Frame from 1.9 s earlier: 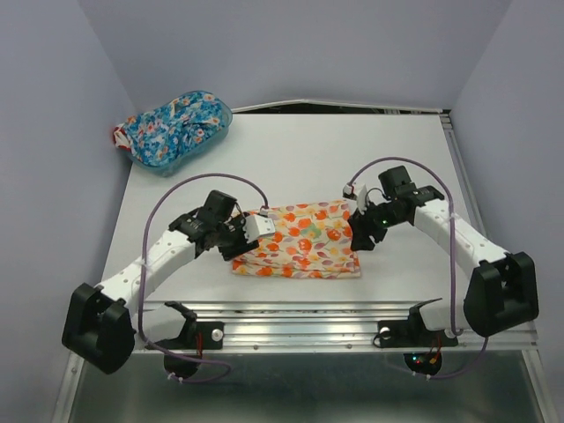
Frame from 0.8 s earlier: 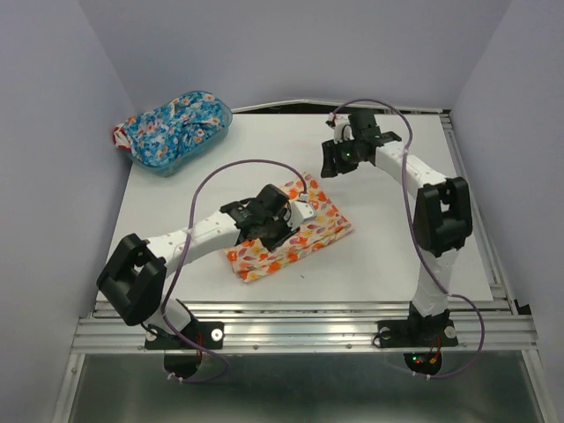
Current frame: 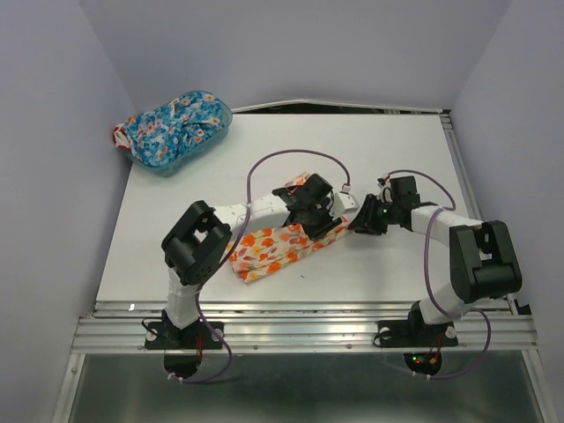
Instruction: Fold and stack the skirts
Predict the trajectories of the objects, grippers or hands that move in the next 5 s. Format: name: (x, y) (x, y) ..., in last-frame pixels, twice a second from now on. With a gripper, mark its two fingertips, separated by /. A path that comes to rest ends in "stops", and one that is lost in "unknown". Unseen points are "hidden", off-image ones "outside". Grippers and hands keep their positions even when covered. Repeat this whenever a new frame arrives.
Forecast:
orange floral skirt: (289, 227) (289, 227) (289, 227) (289, 227) (290, 227) (289, 227) (288, 223) (295, 213) stops
robot's left gripper: (320, 228)/(324, 237) (322, 231)/(324, 235) (327, 232)/(327, 232) (329, 238)/(330, 239) (326, 218)/(330, 227) (244, 199)/(251, 203) (235, 219)/(237, 221) (268, 220)/(277, 235) (292, 247)/(298, 258) (295, 258)/(296, 260) (300, 257)/(300, 257)
robot's right gripper: (348, 226)/(354, 229) (348, 228)/(352, 230) (349, 229)/(349, 229) (349, 229)/(350, 229) (355, 225)/(365, 228) (347, 229)/(361, 235) (351, 215)/(351, 215) (346, 179)/(357, 184) (340, 230)/(351, 241) (321, 230)/(330, 239) (314, 232)/(322, 241)

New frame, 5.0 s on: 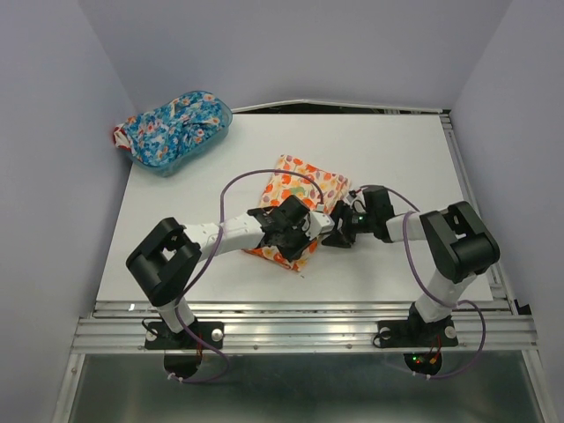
orange floral skirt: (296, 212) (298, 216) (296, 217) (291, 209) (291, 209) (293, 209) (293, 209) (292, 209) (287, 206) (287, 200) (287, 197)
robot's left gripper: (300, 257)/(300, 257) (305, 260)/(305, 260) (310, 252)/(316, 263) (286, 249)/(288, 257) (292, 256)/(292, 259) (298, 257)/(298, 259) (295, 256)/(295, 257) (295, 257)/(295, 258) (287, 240)/(293, 258) (273, 232)/(281, 252) (281, 234)/(288, 255)
robot's right gripper: (314, 232)/(322, 241) (310, 231)/(318, 240) (316, 239)/(316, 239) (314, 228)/(314, 228) (314, 227)/(320, 227) (321, 233)/(332, 239) (318, 254)/(327, 262) (313, 254)/(318, 258) (311, 248)/(311, 248) (306, 241)/(306, 241) (303, 232)/(303, 232)

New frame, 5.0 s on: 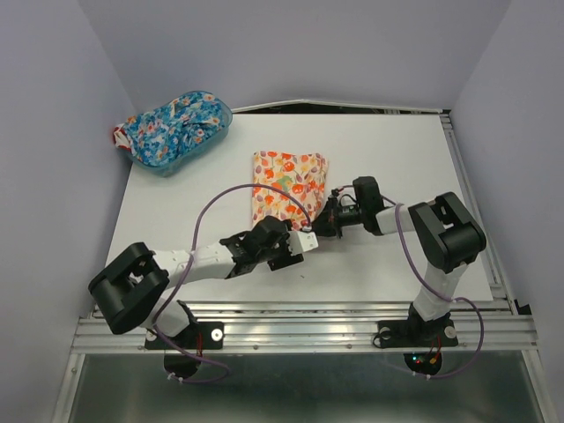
orange floral skirt: (287, 197) (289, 200) (294, 206) (295, 213) (295, 215) (296, 220) (299, 225) (302, 229) (303, 232) (304, 239) (304, 245)
robot's left gripper: (281, 234)/(288, 255) (282, 238)/(285, 246) (281, 249)/(282, 251) (284, 257)/(284, 260) (285, 253)/(286, 255) (291, 241)/(292, 244) (294, 243)/(294, 246) (290, 256)/(290, 259) (292, 254)/(292, 257) (301, 236)/(301, 239) (298, 219)/(298, 227)
robot's right gripper: (303, 232)/(303, 232) (304, 234)/(304, 234) (332, 219)/(340, 226) (312, 178)/(317, 182) (307, 216)/(309, 217) (307, 228)/(309, 229) (306, 237)/(311, 236) (299, 184)/(309, 179) (305, 195)/(309, 192) (301, 220)/(302, 219) (301, 224)/(302, 223)

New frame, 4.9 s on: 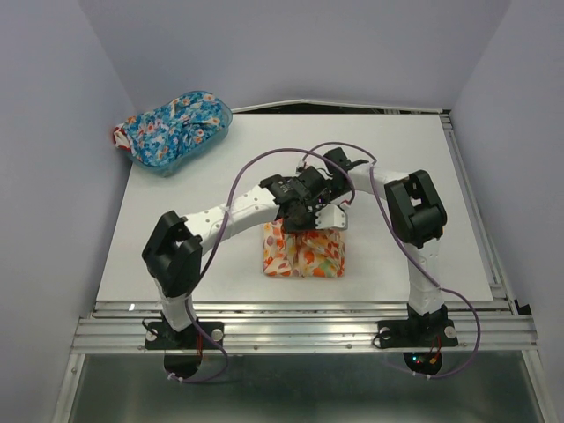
orange floral skirt: (304, 245) (303, 247) (303, 247) (303, 247) (301, 243) (313, 236) (320, 233) (320, 231) (341, 213) (404, 172) (419, 162)
robot's left gripper: (298, 225)/(298, 229) (298, 194)/(300, 210) (268, 206)/(280, 222) (272, 220)/(285, 228) (278, 230)/(278, 230) (262, 193)/(283, 205) (208, 156)/(238, 167) (204, 180)/(232, 190) (206, 182)/(234, 192) (212, 185)/(238, 195) (212, 180)/(238, 190)
robot's right gripper: (301, 224)/(302, 223) (301, 224)/(302, 223) (306, 200)/(313, 196) (314, 204)/(320, 201) (316, 241)/(323, 240) (329, 226)/(340, 222) (333, 203)/(352, 196) (313, 237)/(332, 228) (343, 210)/(364, 205) (410, 174)/(432, 175) (412, 166)/(437, 166)

